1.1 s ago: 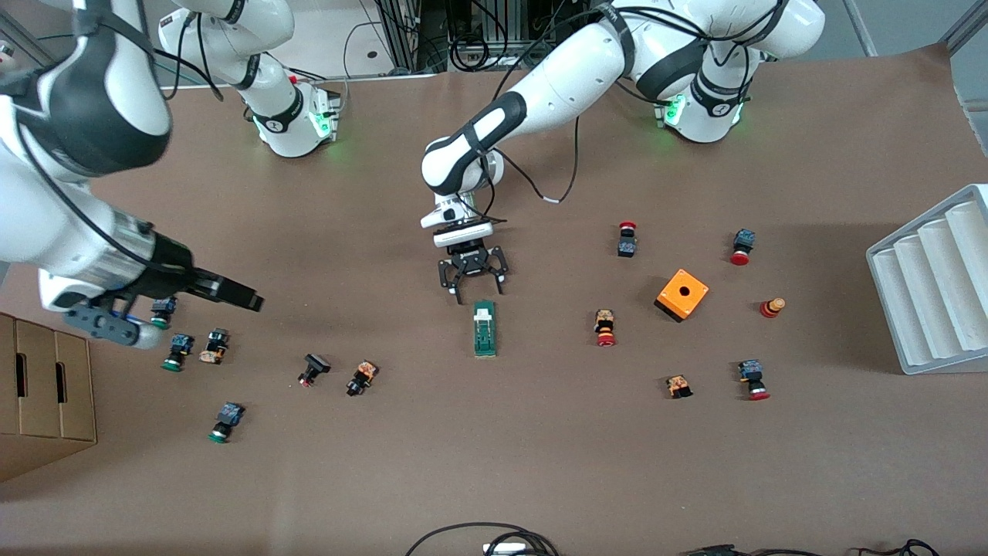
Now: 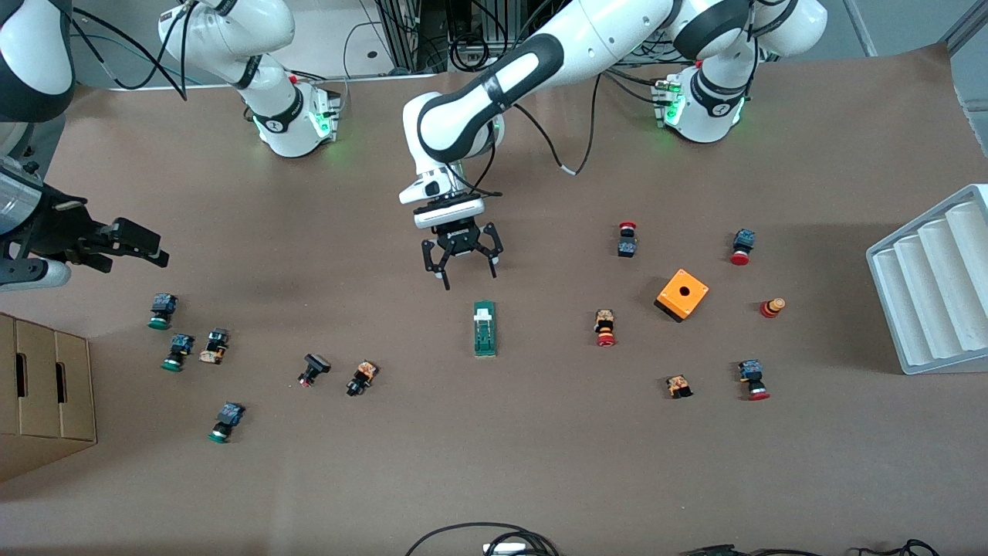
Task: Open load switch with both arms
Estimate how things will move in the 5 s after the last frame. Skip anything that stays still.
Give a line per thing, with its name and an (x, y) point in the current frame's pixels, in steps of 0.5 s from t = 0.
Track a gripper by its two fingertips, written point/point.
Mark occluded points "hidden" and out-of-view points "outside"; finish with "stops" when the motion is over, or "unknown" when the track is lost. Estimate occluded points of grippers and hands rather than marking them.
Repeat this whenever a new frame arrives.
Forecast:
robot's left gripper: (450, 292)/(493, 280) (461, 291)/(505, 280) (468, 283)/(517, 275) (482, 287)/(537, 283) (514, 288)/(575, 288) (554, 293)/(618, 297) (600, 304)/(666, 309) (662, 304)/(730, 304) (730, 304)/(795, 298) (831, 274)/(895, 265) (856, 260)/(918, 249)

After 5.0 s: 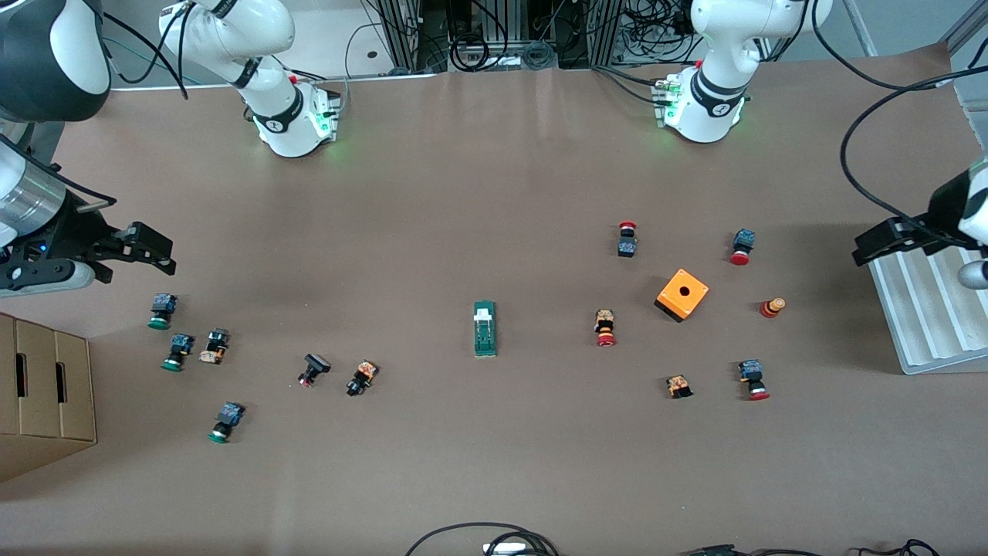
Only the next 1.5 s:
robot's left gripper: (859, 260)/(922, 249) (876, 248)/(939, 238) stops

